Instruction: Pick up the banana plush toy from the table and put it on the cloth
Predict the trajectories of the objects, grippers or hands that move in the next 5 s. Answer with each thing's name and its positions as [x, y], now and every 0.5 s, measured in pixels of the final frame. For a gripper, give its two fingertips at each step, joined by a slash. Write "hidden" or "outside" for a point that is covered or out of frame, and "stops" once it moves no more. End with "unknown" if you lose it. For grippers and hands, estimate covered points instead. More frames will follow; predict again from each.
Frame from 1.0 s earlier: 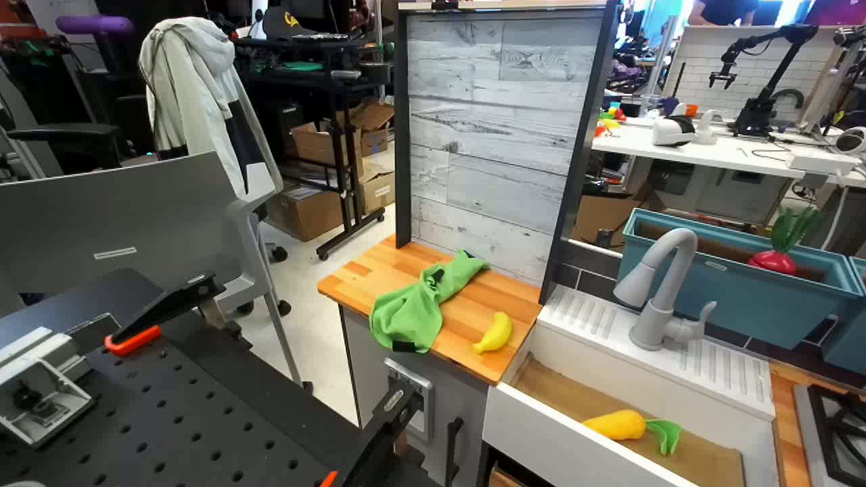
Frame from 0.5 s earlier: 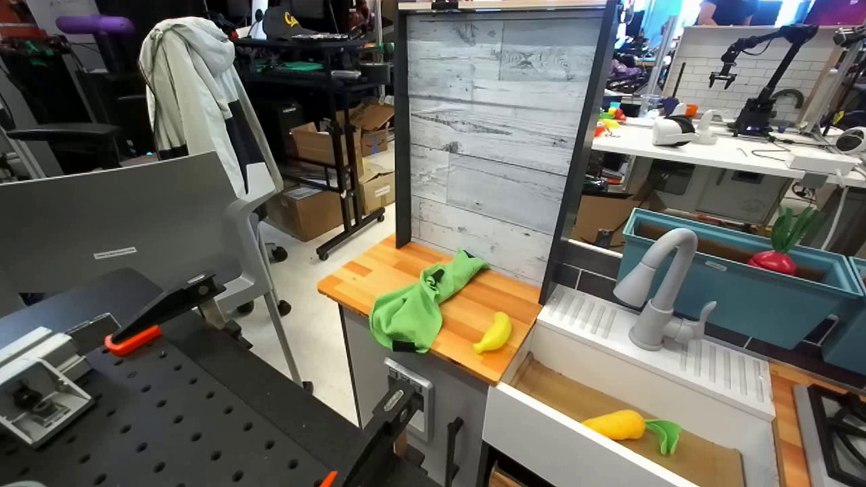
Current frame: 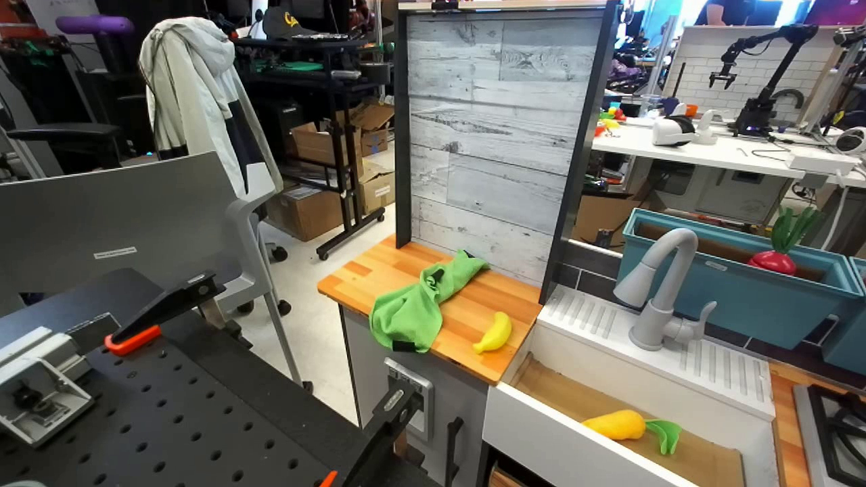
yellow banana plush toy: [495, 333] [495, 333] [495, 333] [495, 333] [495, 333] [498, 333] [496, 323] [484, 295] [463, 269] [420, 250] [404, 257]
gripper: outside [567, 126]/[504, 99] [543, 229]/[494, 197] [532, 307]/[490, 272] [530, 348]/[488, 314] [523, 350]/[497, 332] [521, 342]/[508, 333] [521, 320]/[508, 312] [485, 271]/[472, 264] [439, 252]/[426, 247] [425, 262]/[413, 258]

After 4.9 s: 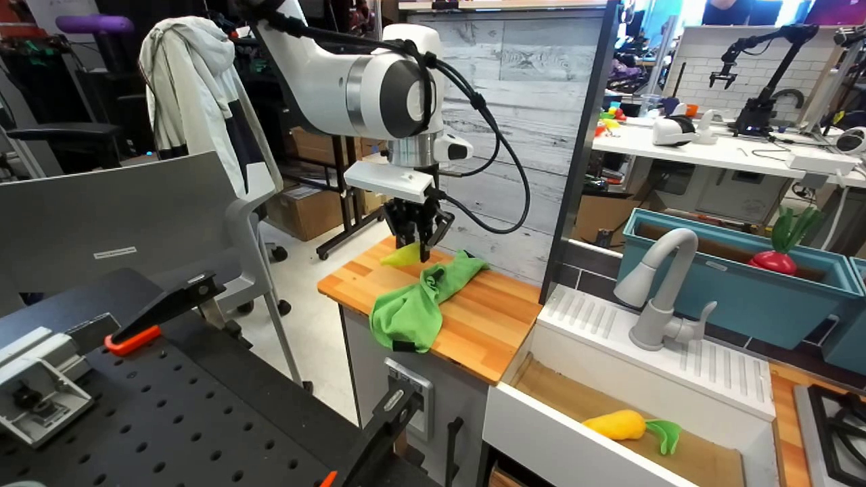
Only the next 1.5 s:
yellow banana plush toy: [403, 254] [412, 278] stops
gripper: [424, 259]/[412, 255] [433, 283]/[421, 279] [445, 293]/[425, 287] [460, 287]/[422, 275]

